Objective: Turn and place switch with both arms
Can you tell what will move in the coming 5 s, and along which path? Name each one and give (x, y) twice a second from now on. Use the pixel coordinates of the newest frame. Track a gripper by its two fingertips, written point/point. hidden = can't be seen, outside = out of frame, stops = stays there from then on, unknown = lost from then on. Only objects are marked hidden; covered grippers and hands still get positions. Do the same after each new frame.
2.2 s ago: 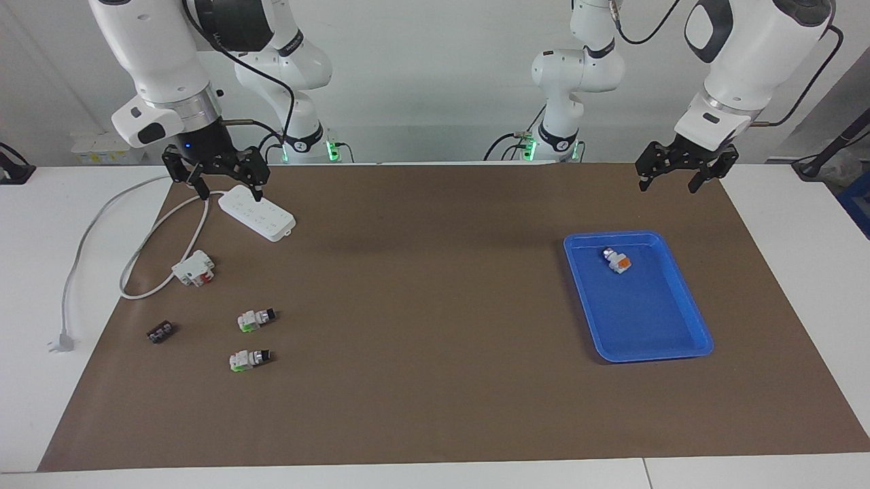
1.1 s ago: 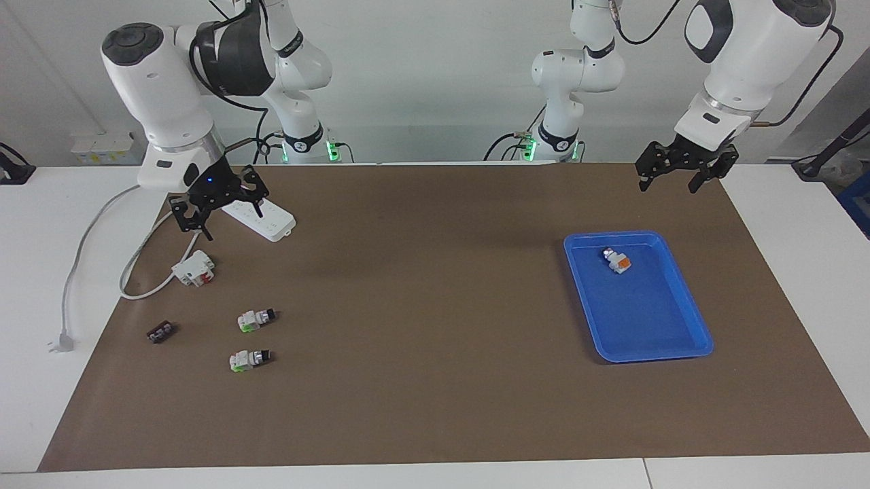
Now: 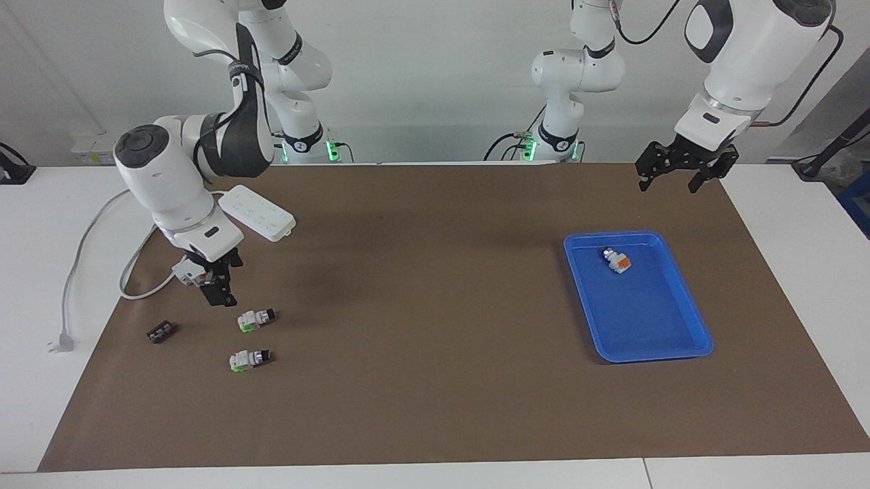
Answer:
white and green switch with black knob: (256, 319) (256, 319) (256, 319) (256, 319) (256, 319) (263, 312) (292, 285) (334, 257) (371, 226) (385, 211) (385, 210)
robot's left gripper: (645, 188)/(691, 189) (645, 188)/(691, 189) (640, 187)/(686, 188) (634, 186)/(679, 188) (602, 184)/(644, 189) (563, 179)/(599, 189) (495, 184)/(518, 192) (431, 204)/(441, 207) (405, 209)/(411, 211) (399, 207)/(404, 208) (400, 208)/(401, 208)
robot's right gripper: (233, 304)/(238, 268) (246, 317)/(241, 283) (251, 330)/(244, 297) (254, 335)/(247, 303) (256, 333)/(251, 307) (258, 326)/(256, 314) (291, 295)/(290, 283) (340, 273)/(338, 261) (379, 228)/(378, 216) (387, 222)/(385, 211) (384, 222)/(383, 211)

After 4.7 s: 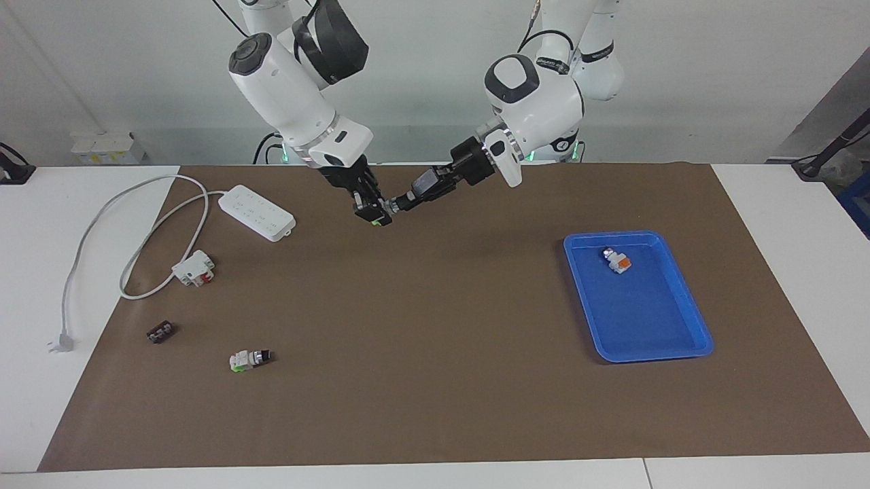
white and green switch with black knob: (386, 209) (383, 211) (383, 211) (386, 210) (388, 209) (391, 209) (395, 214) (413, 229) (470, 256) (545, 276) (626, 275)
robot's left gripper: (399, 207)/(403, 208) (400, 207)/(401, 208) (399, 206)/(401, 207) (398, 206)/(401, 208) (400, 205)/(404, 208) (403, 203)/(406, 206) (403, 202)/(406, 206) (415, 217)/(418, 220) (494, 252)/(498, 254) (589, 268)/(593, 270) (649, 265)/(654, 266)
robot's right gripper: (386, 222)/(384, 211) (384, 222)/(383, 211) (384, 222)/(383, 211) (384, 222)/(383, 211) (387, 223)/(386, 211) (391, 222)/(389, 210) (391, 221)/(389, 210) (385, 220)/(383, 189) (349, 231)/(355, 199) (318, 239)/(344, 208) (305, 239)/(349, 216)

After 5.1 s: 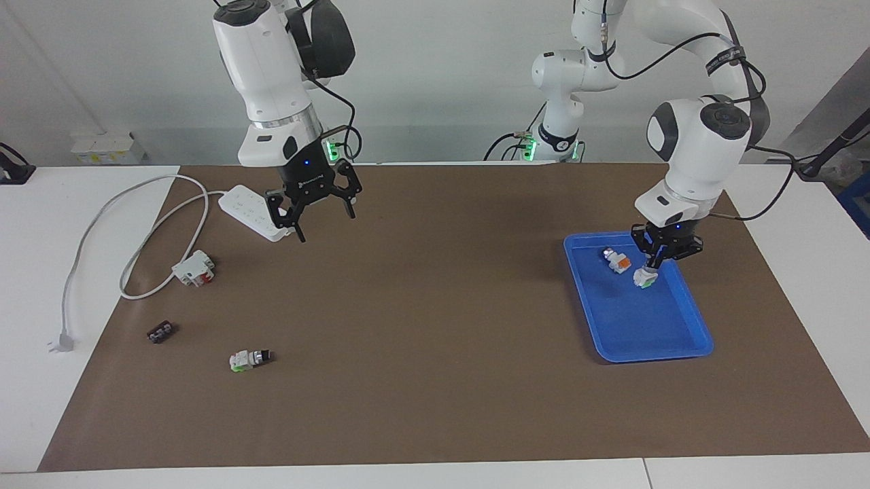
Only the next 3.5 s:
white and green switch with black knob: (647, 274) (662, 268) (672, 297) stops
robot's left gripper: (658, 263)/(663, 264) (664, 255)/(678, 257) (651, 240)/(695, 247) (640, 215)/(686, 223) (639, 202)/(690, 208) (641, 203)/(692, 208) (640, 203)/(690, 208) (633, 203)/(683, 209)
robot's right gripper: (300, 239)/(346, 219) (259, 237)/(308, 226) (219, 213)/(269, 213) (205, 199)/(255, 203) (203, 185)/(253, 189) stops

